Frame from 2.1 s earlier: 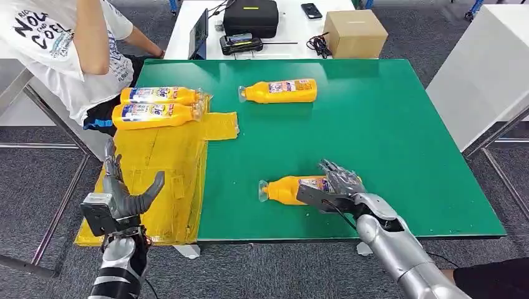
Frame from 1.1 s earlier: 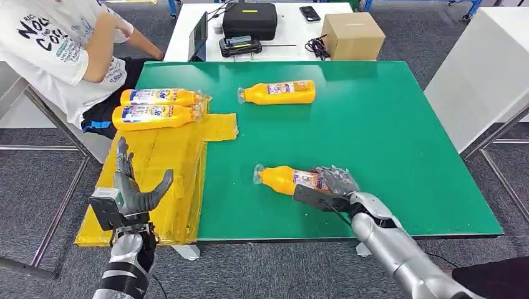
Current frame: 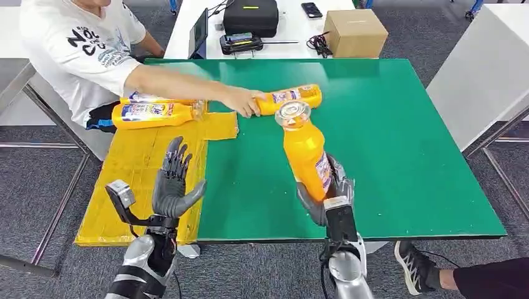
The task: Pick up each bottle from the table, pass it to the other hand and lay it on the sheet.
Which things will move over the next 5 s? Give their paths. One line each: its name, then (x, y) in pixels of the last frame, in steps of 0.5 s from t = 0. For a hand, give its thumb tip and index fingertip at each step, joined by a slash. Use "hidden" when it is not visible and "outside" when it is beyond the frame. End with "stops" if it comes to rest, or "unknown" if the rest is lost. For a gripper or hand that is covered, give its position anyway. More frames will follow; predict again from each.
orange detergent bottle: (311, 160) (255, 168) (229, 178) (213, 185) (211, 188) (210, 184) (201, 176) (163, 154) (135, 140) (130, 161) (126, 177)
orange detergent bottle: (285, 100) (282, 183) (286, 189) stops
left robot hand: (204, 181)/(180, 137) (226, 192)/(207, 141) (225, 190)/(209, 143) (224, 190)/(213, 149) (223, 192)/(221, 160) (223, 189)/(218, 158) (212, 176)/(203, 149) (179, 148)/(142, 136) (157, 137)/(112, 128) (153, 164)/(136, 145) (150, 185)/(156, 160)
right robot hand: (299, 184)/(329, 154) (252, 195)/(274, 160) (236, 205)/(250, 167) (224, 212)/(234, 173) (221, 215)/(228, 177) (220, 212)/(231, 174) (226, 199)/(250, 147) (251, 175)/(269, 126) (280, 171)/(280, 121) (280, 174)/(278, 119) (280, 175)/(277, 116)
human hand (person's right) on the left: (264, 96)/(260, 110) (244, 179)/(250, 192) (227, 163)/(239, 173) (187, 115)/(200, 121) (114, 21)/(123, 22) outside (103, 2)/(111, 2) (100, 2)/(108, 2) (101, 2)/(109, 3) (99, 7)/(107, 7) (99, 14)/(107, 13)

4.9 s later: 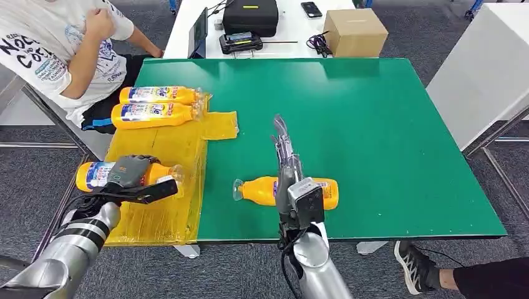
orange detergent bottle: (126, 177) (126, 178) (132, 179) (133, 182) (133, 175) (141, 143) (145, 139) stops
orange detergent bottle: (288, 192) (288, 192) (288, 192) (288, 192) (288, 192) (288, 192) (288, 192) (289, 190) (291, 187) (292, 184) (299, 176)
left robot hand: (150, 185)/(156, 159) (150, 187)/(156, 162) (161, 201)/(167, 158) (165, 188)/(161, 149) (152, 160)/(133, 124) (126, 150)/(109, 121) (137, 159)/(110, 132) (147, 164)/(114, 137) (156, 164)/(122, 135) (165, 164)/(130, 134) (171, 165)/(137, 134)
right robot hand: (280, 176)/(277, 117) (279, 171)/(275, 112) (277, 169)/(271, 114) (275, 170)/(268, 118) (269, 172)/(265, 123) (258, 173)/(266, 133) (272, 174)/(284, 148) (282, 177)/(294, 158) (286, 183)/(293, 161) (289, 188)/(292, 165) (293, 186)/(302, 163)
human hand (person's right) on the left: (97, 11)/(105, 10) (107, 26)/(115, 24) (122, 47)/(128, 53) (115, 59)/(121, 64) (102, 132)/(96, 146) (106, 116)/(101, 135) (101, 44)/(105, 52) (103, 9)/(112, 10) (116, 29)/(124, 32) (129, 49)/(136, 53) (133, 56)/(140, 61)

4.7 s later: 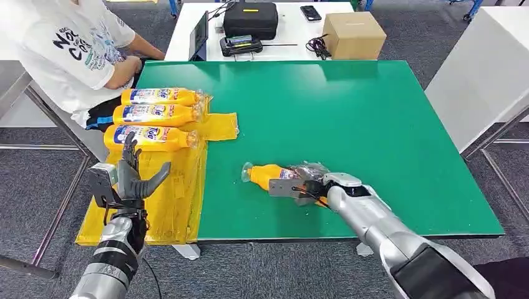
orange detergent bottle: (293, 183) (302, 172) (312, 162) (312, 160) (284, 167) (245, 172) (220, 177) (201, 182) (199, 184) (198, 186) (200, 180)
left robot hand: (169, 164)/(133, 133) (173, 166)/(139, 134) (178, 168)/(145, 135) (186, 172)/(160, 136) (205, 183)/(190, 139) (217, 196)/(212, 145) (213, 204)/(216, 149) (210, 209)/(218, 154) (211, 201)/(213, 160) (212, 195)/(209, 165) (214, 189)/(209, 157)
right robot hand: (291, 190)/(292, 167) (294, 184)/(309, 161) (297, 178)/(327, 155) (295, 179)/(332, 155) (272, 188)/(303, 160) (240, 197)/(263, 162) (222, 206)/(240, 167) (208, 213)/(222, 173) (205, 215)/(222, 177) (203, 216)/(222, 181) (207, 207)/(224, 170)

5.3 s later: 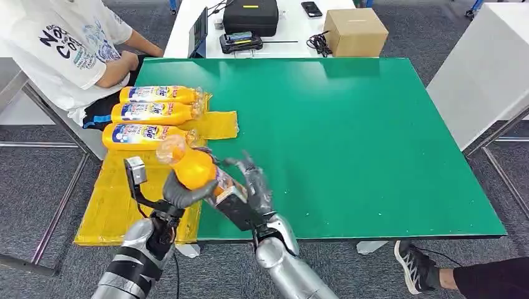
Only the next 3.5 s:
orange detergent bottle: (203, 175) (161, 167) (137, 159) (130, 165) (142, 177) (147, 182) (150, 186) (157, 191)
left robot hand: (216, 183)/(209, 150) (178, 165)/(141, 152) (158, 159)/(113, 147) (152, 172)/(148, 146) (161, 186)/(168, 159) (168, 192)/(175, 165) (174, 197)/(186, 166) (181, 200)/(184, 159)
right robot hand: (212, 198)/(226, 160) (273, 164)/(285, 122) (300, 186)/(321, 112) (296, 186)/(310, 114) (293, 186)/(304, 116) (290, 186)/(298, 118) (287, 186)/(292, 117) (280, 182)/(282, 117)

